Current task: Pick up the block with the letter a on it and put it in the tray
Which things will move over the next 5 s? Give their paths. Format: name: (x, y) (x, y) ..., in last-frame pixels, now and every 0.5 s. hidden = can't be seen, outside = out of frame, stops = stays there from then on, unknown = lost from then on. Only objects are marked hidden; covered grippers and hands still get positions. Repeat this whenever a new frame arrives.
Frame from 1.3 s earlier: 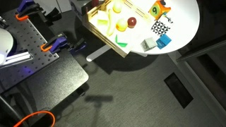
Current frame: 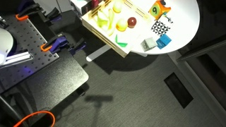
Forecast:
black and white patterned block: (81, 5) (81, 5) (81, 5) (81, 5) (81, 5) (81, 5) (82, 5) (84, 4) (90, 1) (106, 3) (117, 8)

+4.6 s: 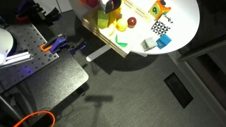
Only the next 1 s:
black and white patterned block: (110, 3) (119, 9) (128, 11)

